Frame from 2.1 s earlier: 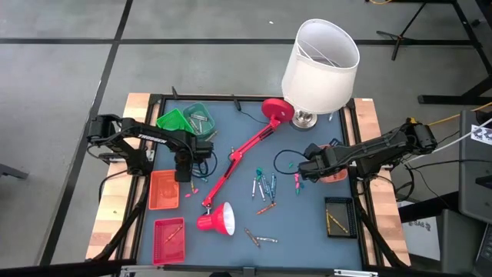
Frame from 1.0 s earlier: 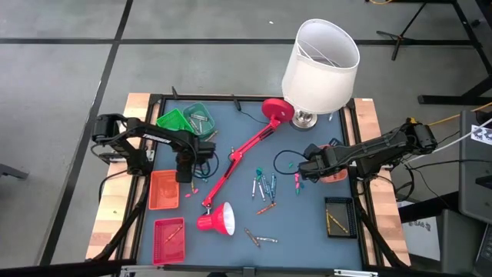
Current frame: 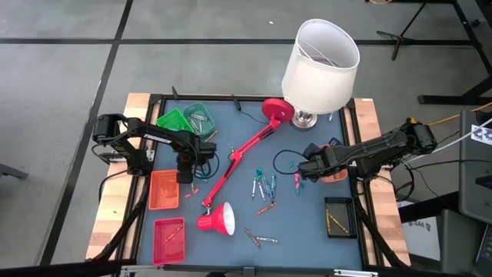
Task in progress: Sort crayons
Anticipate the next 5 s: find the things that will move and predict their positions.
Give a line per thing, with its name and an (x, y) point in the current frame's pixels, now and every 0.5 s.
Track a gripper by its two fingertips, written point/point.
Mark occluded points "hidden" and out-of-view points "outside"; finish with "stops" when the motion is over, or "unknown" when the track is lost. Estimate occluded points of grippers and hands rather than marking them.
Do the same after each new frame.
robot's left gripper: (185, 166)/(185, 168) (185, 167)/(185, 167) (185, 167)/(185, 167) (191, 164)/(191, 164) (202, 160)/(202, 160) (206, 157)/(206, 157) (200, 160)/(200, 161) (207, 158)/(207, 161) (217, 155)/(217, 161) (218, 158)/(218, 163) (216, 161)/(216, 163)
robot's right gripper: (317, 160)/(322, 154) (314, 160)/(319, 155) (307, 162)/(312, 156) (299, 163)/(304, 157) (286, 165)/(290, 158) stops

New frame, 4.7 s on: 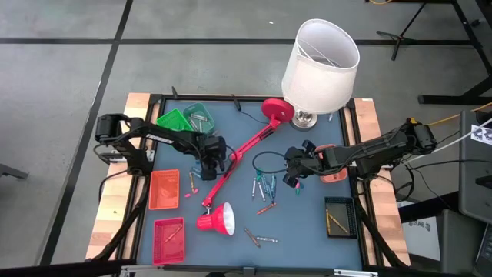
robot's left gripper: (216, 161)/(216, 165) (216, 161)/(216, 161) (223, 149)/(223, 149) (248, 134)/(249, 134) (261, 136)/(261, 136) (261, 137)/(261, 137) (261, 138)/(261, 138) (262, 141)/(262, 141) (262, 144)/(262, 144) (262, 142)/(262, 143) (260, 141)/(260, 147)
robot's right gripper: (285, 165)/(289, 158) (284, 165)/(288, 158) (278, 164)/(282, 158) (271, 148)/(276, 143) (260, 134)/(264, 127) (260, 137)/(263, 131) (268, 141)/(271, 134) (260, 139)/(263, 132) (257, 144)/(258, 139) (258, 142)/(258, 141) (279, 144)/(279, 142)

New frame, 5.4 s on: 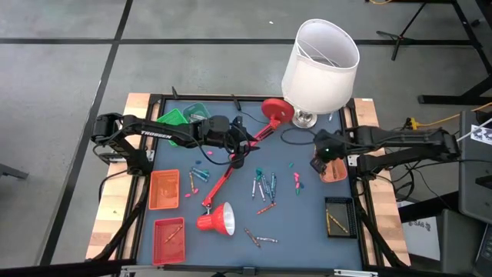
robot's left gripper: (259, 142)/(260, 148) (259, 142)/(259, 149) (259, 143)/(259, 149) (255, 139)/(255, 145) (221, 147)/(221, 153) (197, 168)/(195, 174) (195, 179)/(191, 183) (193, 181)/(189, 186) (193, 182)/(192, 184) (193, 182)/(193, 182) (204, 168)/(204, 168)
robot's right gripper: (315, 155)/(316, 154) (319, 156)/(321, 154) (319, 156)/(321, 154) (316, 156)/(317, 154) (314, 155)/(316, 153) (310, 154)/(312, 152) (310, 154)/(312, 152) (310, 154)/(312, 152) (308, 153)/(309, 151) (307, 153)/(309, 151) (303, 152)/(304, 150)

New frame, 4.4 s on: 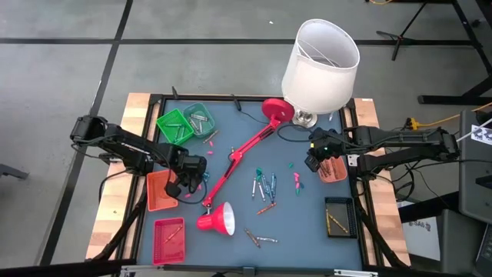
yellow crayon: hidden hidden hidden (253, 134) (254, 139) (254, 140) (254, 140) (254, 141) (254, 142) (259, 145) (281, 163)
robot's left gripper: (193, 182)/(193, 183) (202, 171)/(202, 172) (233, 149)/(232, 150) (254, 133)/(254, 133) (254, 138)/(254, 138) (254, 138)/(254, 138) (254, 138)/(254, 139) (254, 138)/(254, 139) (254, 138)/(254, 139) (254, 140)/(254, 142) (251, 145)/(251, 152)
robot's right gripper: (307, 153)/(309, 151) (303, 152)/(305, 150) (293, 148)/(295, 146) (267, 138)/(268, 135) (254, 140)/(255, 136) (251, 141)/(251, 138) (250, 144)/(251, 140) (250, 145)/(250, 141) (248, 143)/(248, 143) (251, 145)/(251, 144) (281, 163)/(281, 163)

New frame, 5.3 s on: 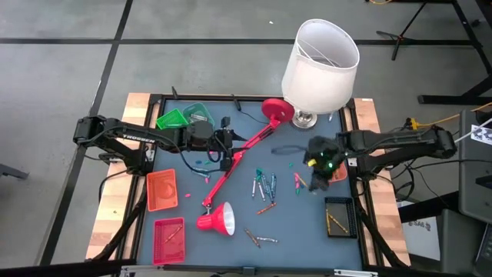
yellow crayon: (303, 182) (324, 204) hidden hidden hidden (334, 213) stops
teal crayon: (200, 174) (200, 174) (200, 174) (200, 174) (200, 174) (200, 174) (200, 174) (200, 174) (201, 172) (204, 157) (205, 144)
robot's left gripper: (249, 141)/(249, 148) (248, 139)/(249, 145) (243, 129)/(245, 134) (239, 125)/(241, 130) (215, 156)/(215, 160) (197, 167)/(197, 172) (195, 171)/(194, 175) (195, 171)/(194, 174) (195, 171)/(194, 172) (201, 158)/(201, 158) (173, 130)/(173, 131)
robot's right gripper: (309, 191)/(310, 190) (331, 211)/(331, 211) (344, 219)/(345, 217) (341, 220)/(345, 214) (328, 213)/(332, 207) (307, 195)/(310, 190) (297, 192)/(299, 186) (285, 174)/(288, 169) (279, 158)/(283, 153) (276, 166)/(280, 161) (276, 169)/(280, 164)

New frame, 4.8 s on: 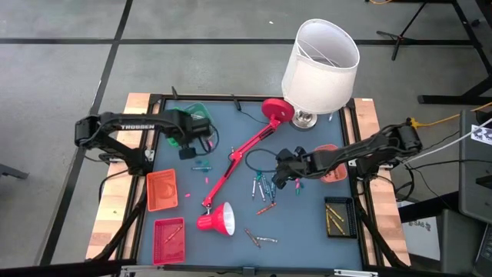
teal crayon: (206, 148) (202, 138) (198, 129) stops
robot's left gripper: (187, 137)/(187, 137) (168, 127)/(169, 128) (170, 125)/(170, 125) (170, 125)/(170, 125) (168, 123)/(171, 127) (172, 120)/(177, 125) stops
robot's right gripper: (276, 168)/(280, 164) (276, 169)/(281, 165) (276, 175)/(281, 171) (273, 176)/(277, 172) (272, 176)/(277, 172) (273, 181)/(278, 178) (273, 192)/(277, 188) (272, 191)/(276, 187) (276, 193)/(280, 189) (274, 190)/(279, 186) (275, 181)/(279, 178)

